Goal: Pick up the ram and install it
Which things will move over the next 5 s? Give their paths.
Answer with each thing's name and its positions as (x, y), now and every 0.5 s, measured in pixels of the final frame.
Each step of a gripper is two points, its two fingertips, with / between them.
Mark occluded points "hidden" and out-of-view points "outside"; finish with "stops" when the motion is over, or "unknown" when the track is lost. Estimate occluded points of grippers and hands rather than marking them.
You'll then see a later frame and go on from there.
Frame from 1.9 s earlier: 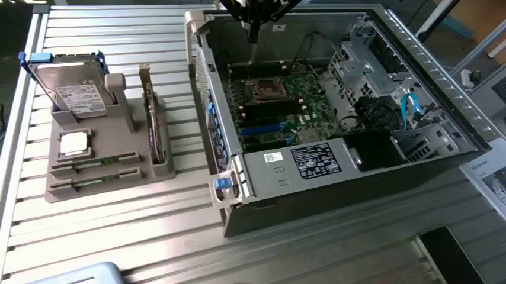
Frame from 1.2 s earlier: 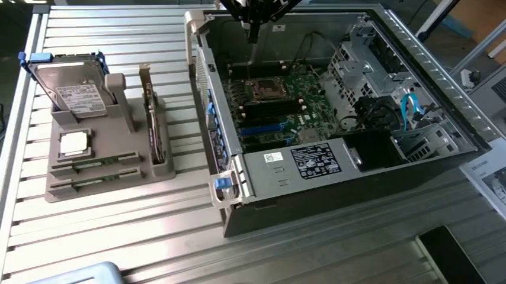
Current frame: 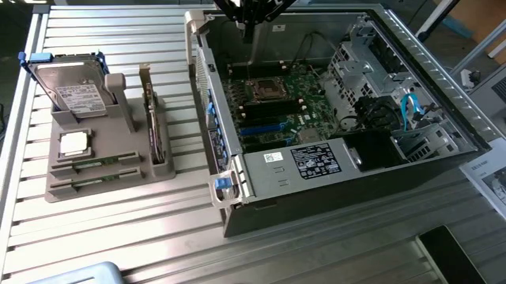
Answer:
gripper: (230, 86)/(230, 86) (226, 86)/(226, 86) (222, 85)/(221, 85) (218, 85)/(217, 85) (213, 85)/(213, 85) (207, 85)/(207, 85) (202, 85)/(201, 85) (195, 85)/(194, 85) (188, 85)/(188, 85) (181, 84)/(181, 84) (172, 84)/(172, 84)

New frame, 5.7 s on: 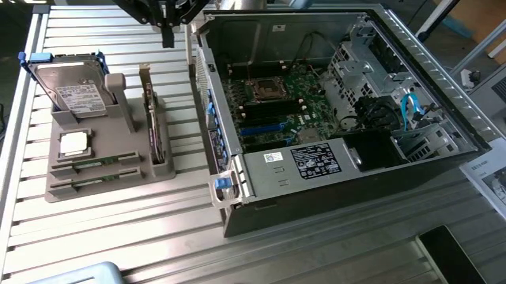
gripper: (158, 84)/(157, 84) (150, 83)/(149, 83) (137, 83)/(137, 83) (129, 83)/(128, 83) (117, 82)/(117, 82) (105, 82)/(105, 82) (93, 82)/(92, 82) (84, 81)/(84, 81) (73, 81)/(72, 81) stops

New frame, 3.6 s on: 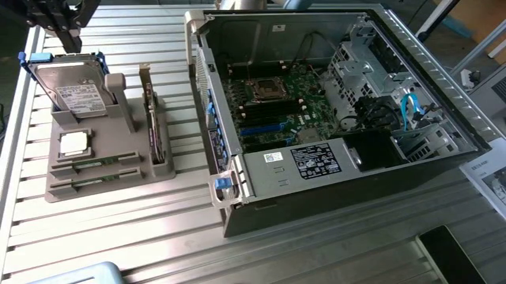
gripper: (81, 81)/(81, 81) (71, 81)/(71, 81) (71, 81)/(70, 81) (71, 81)/(70, 81) (70, 81)/(70, 81) (69, 81)/(69, 81) (69, 81)/(69, 81) (69, 81)/(69, 81) (68, 82)/(68, 82) (67, 83)/(67, 83) (65, 86)/(64, 86)

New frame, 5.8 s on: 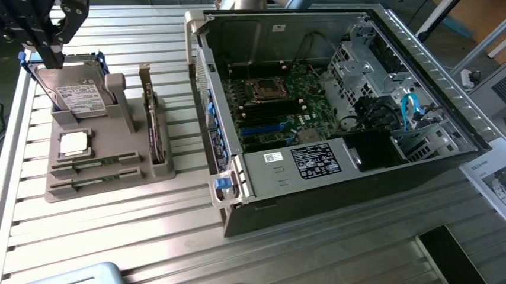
gripper: (60, 91)/(60, 91) (58, 94)/(57, 94) (55, 97)/(55, 97) (53, 100)/(52, 100) stops

